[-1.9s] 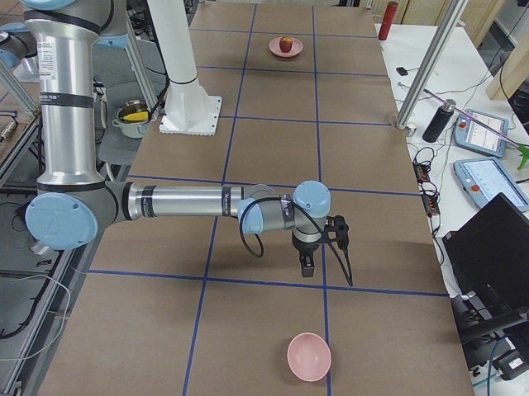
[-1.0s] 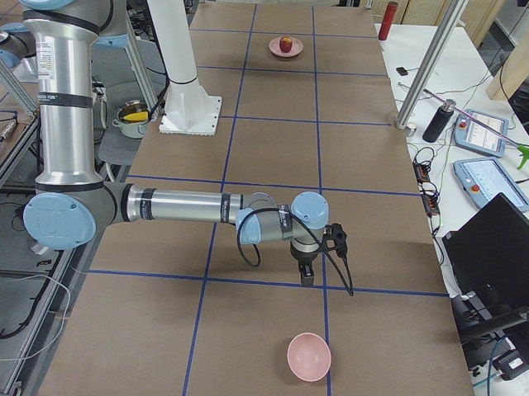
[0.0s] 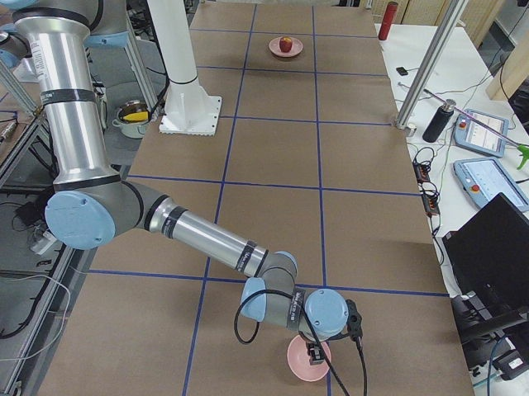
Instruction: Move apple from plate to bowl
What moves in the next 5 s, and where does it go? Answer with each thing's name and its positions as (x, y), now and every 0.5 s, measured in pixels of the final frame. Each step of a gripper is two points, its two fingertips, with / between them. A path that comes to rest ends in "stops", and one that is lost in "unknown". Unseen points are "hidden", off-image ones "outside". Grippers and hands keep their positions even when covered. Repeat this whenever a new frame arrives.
robot's right gripper: (305, 315)/(311, 350) (299, 337)/(301, 373) (301, 346)/(294, 381) (299, 359)/(286, 391) (300, 360)/(285, 390) (299, 359)/(284, 389) (299, 357)/(284, 387) (297, 358)/(281, 387) (299, 359)/(279, 384) (297, 362)/(278, 380) (292, 366)/(277, 378)

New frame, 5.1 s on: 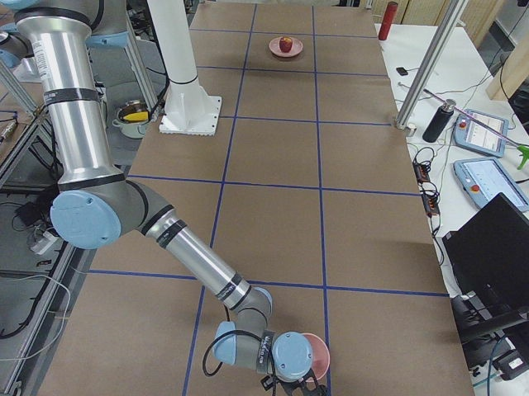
pink bowl: (308, 356) (308, 356) (324, 329) (348, 287) (366, 236) (352, 148) (323, 116) (310, 108) (304, 110) stops
robot's right gripper: (292, 367)/(277, 378) (288, 370)/(287, 371) (299, 362)/(298, 363) (326, 335)/(325, 336) (358, 243)/(357, 245) (351, 160)/(351, 162) (318, 124)/(318, 125) (303, 111)/(302, 112) (300, 116)/(299, 117) (302, 111)/(299, 117) (321, 94)/(315, 109)

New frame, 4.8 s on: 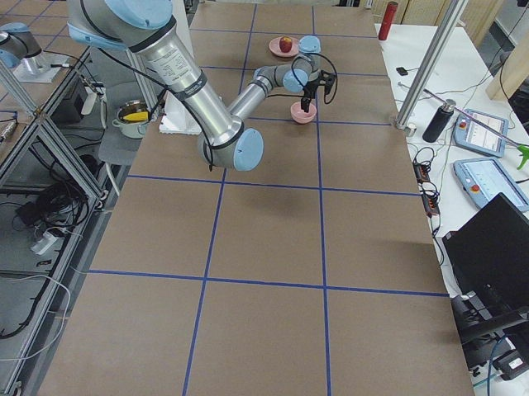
red apple: (286, 45) (286, 45) (286, 45) (286, 45) (286, 45) (286, 45) (286, 45) (289, 43) (292, 44) (301, 65) (303, 85)
robot's left gripper: outside/(282, 2) outside/(289, 0) (296, 2)/(291, 8) (294, 19)/(289, 25) (290, 35)/(285, 41) (287, 43)/(282, 50) (285, 47)/(280, 54) (285, 50)/(281, 55) (294, 50)/(291, 55) (301, 71)/(301, 78) (303, 98)/(306, 105)
robot's right gripper: (311, 100)/(306, 112) (334, 99)/(330, 115) (348, 135)/(351, 153) (344, 184)/(351, 206) (333, 207)/(341, 231) (332, 209)/(339, 234) stops

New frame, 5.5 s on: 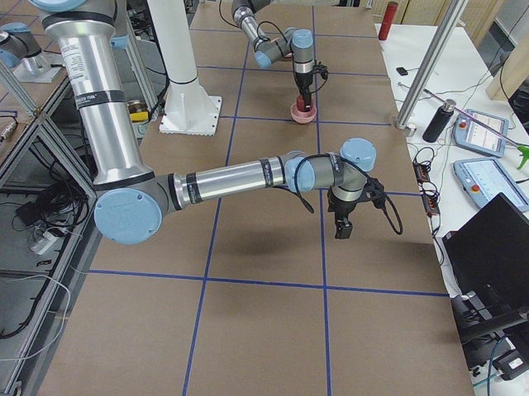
robot's left gripper: (302, 108)/(305, 115) (300, 109)/(303, 118) (301, 101)/(303, 110) (304, 70)/(302, 78) (308, 33)/(303, 41) (301, 3)/(297, 11) outside/(288, 1) stops
robot's right gripper: (331, 212)/(338, 236) (331, 212)/(338, 237) (331, 212)/(338, 237) (330, 213)/(337, 238) (327, 225)/(332, 251) (315, 251)/(317, 281) stops

